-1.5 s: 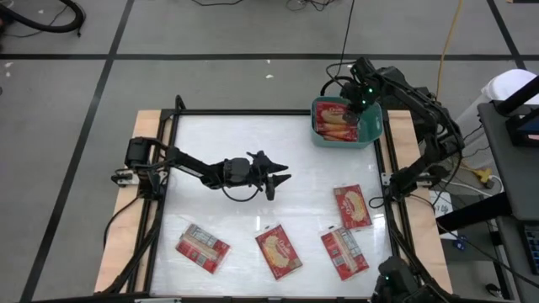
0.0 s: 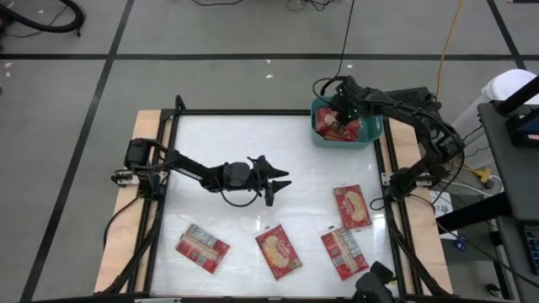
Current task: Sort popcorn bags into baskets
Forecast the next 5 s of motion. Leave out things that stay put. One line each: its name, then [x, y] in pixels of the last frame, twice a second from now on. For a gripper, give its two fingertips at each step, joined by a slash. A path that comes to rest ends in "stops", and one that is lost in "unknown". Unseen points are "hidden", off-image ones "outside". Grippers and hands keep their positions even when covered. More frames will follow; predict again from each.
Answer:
red popcorn bag: [279, 252] [279, 252] [279, 252] [279, 252] [279, 252] [279, 251] [280, 248] [278, 238] [277, 231] [279, 231] [280, 225]
robot's left gripper: [289, 174]/[291, 182] [289, 179]/[291, 187] [285, 209]/[286, 218] [279, 220]/[280, 232] [281, 219]/[278, 237] [284, 221]/[280, 235] [283, 222]/[279, 234] [270, 204]/[270, 210] [273, 205]/[272, 216] [277, 213]/[275, 223] [276, 215]/[276, 216]
robot's right gripper: [337, 118]/[338, 116] [331, 130]/[332, 129] [318, 180]/[319, 178] [308, 218]/[308, 216] [305, 237]/[305, 235] [305, 242]/[304, 240] [307, 252]/[307, 250] [306, 249]/[306, 247] [306, 247]/[306, 245] [306, 247]/[306, 245] [303, 238]/[303, 236]

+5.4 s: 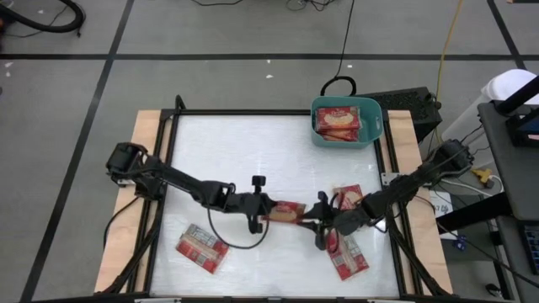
red popcorn bag: [283, 211] [286, 210] [288, 209] [295, 202] [313, 187] [332, 172] [338, 122] [338, 111] [337, 110] stops
robot's left gripper: [277, 203]/[277, 203] [278, 202]/[278, 202] [280, 203]/[280, 204] [283, 200]/[283, 202] [280, 196]/[282, 206] [281, 186]/[283, 194] [284, 186]/[287, 193] [286, 200]/[288, 208] stops
robot's right gripper: [296, 222]/[297, 217] [298, 203]/[301, 193] [300, 207]/[301, 198] [301, 200]/[301, 199] [315, 195]/[315, 195] [345, 169]/[345, 168] [356, 119]/[357, 118] [351, 106]/[351, 106] [346, 104]/[348, 103] [347, 100]/[353, 96] [351, 100]/[357, 95]

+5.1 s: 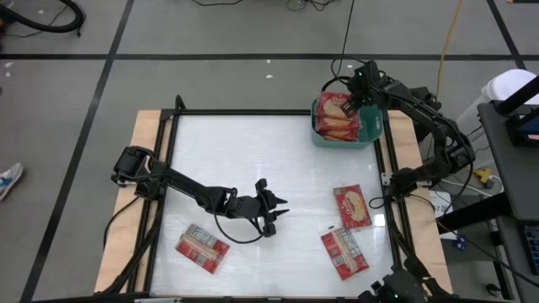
red popcorn bag: [203, 248] [203, 248] [203, 248] [203, 248] [203, 248] [205, 249] [217, 252] [229, 254] [241, 250] [254, 246] [257, 244]
robot's left gripper: [288, 202]/[289, 210] [288, 202]/[289, 210] [287, 206]/[288, 214] [259, 213]/[261, 220] [239, 251]/[239, 261] [225, 239]/[226, 258] [223, 244]/[222, 252] [246, 249]/[246, 249] [261, 251]/[261, 251] [266, 249]/[266, 249] [265, 250]/[265, 250]
robot's right gripper: [352, 98]/[358, 93] [339, 111]/[346, 105] [331, 134]/[334, 130] [324, 175]/[325, 170] [310, 212]/[309, 206] [306, 225]/[305, 218] [307, 229]/[306, 222] [305, 229]/[304, 222] [294, 237]/[292, 230] [276, 239]/[275, 228] [271, 243]/[269, 228]

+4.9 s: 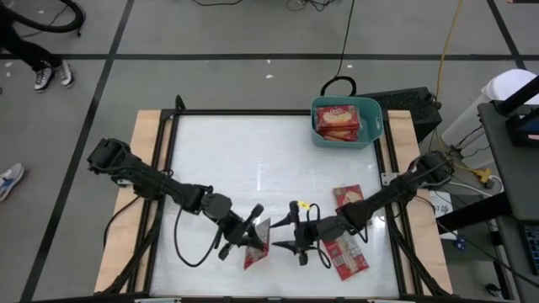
red popcorn bag: [257, 244] [259, 246] [268, 234] [287, 214] [297, 203] [297, 199] [297, 201] [297, 200] [297, 204] [296, 208] [287, 209]
robot's left gripper: [265, 250]/[265, 250] [268, 247]/[268, 247] [280, 216]/[279, 221] [273, 199]/[274, 211] [271, 208]/[272, 217] [280, 205]/[281, 215] [273, 206]/[275, 220] [269, 197]/[273, 210] [267, 201]/[270, 214] [279, 208]/[280, 216] [276, 214]/[276, 215]
robot's right gripper: [272, 242]/[270, 227] [266, 241]/[264, 231] [268, 236]/[268, 235] [290, 214]/[290, 213] [299, 205]/[299, 205] [300, 204]/[300, 203] [299, 205]/[299, 205] stops

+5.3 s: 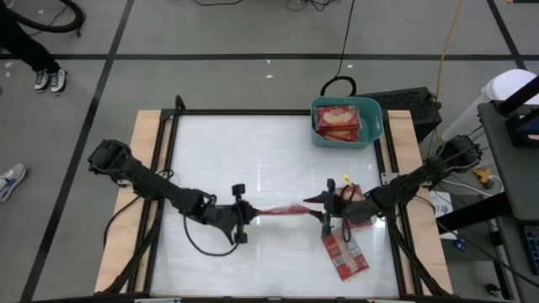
red popcorn bag: [282, 210] [268, 208] [265, 206] [264, 206] [265, 206] [267, 206] [269, 207] [271, 205] [285, 197] [302, 178] [323, 138]
robot's left gripper: [263, 211]/[263, 212] [247, 210]/[247, 211] [242, 209]/[242, 209] [242, 208]/[242, 208] [243, 204]/[244, 206] [246, 200]/[247, 208] [249, 206]/[249, 207] [252, 205]/[252, 207] [254, 197]/[255, 204] [259, 193]/[262, 202] [266, 192]/[269, 202]
robot's right gripper: [302, 209]/[303, 201] [293, 212]/[294, 202] [280, 208]/[281, 199] [273, 205]/[273, 196] [269, 205]/[269, 202] [276, 200]/[276, 200] [279, 206]/[279, 198] [281, 204]/[281, 200] [293, 199]/[293, 199] [312, 179]/[312, 179] [341, 139]/[341, 138]

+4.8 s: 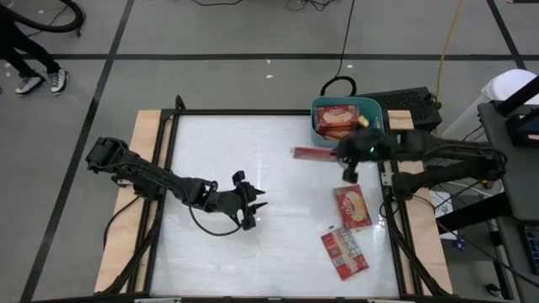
red popcorn bag: [317, 155] [333, 114] [336, 106] [336, 110] [339, 118] stops
robot's left gripper: [265, 192]/[267, 202] [266, 193]/[269, 202] [266, 196]/[268, 207] [265, 200]/[267, 210] [265, 200]/[267, 211] [265, 202]/[266, 212] stops
robot's right gripper: [331, 154]/[331, 154] [347, 115]/[347, 115] [348, 101]/[349, 101] [347, 105]/[348, 104] [349, 102]/[353, 97] [341, 117]/[344, 112] [342, 117]/[342, 117] [342, 113]/[342, 112] [339, 128]/[340, 128] [340, 178]/[341, 178] [341, 201]/[341, 199]

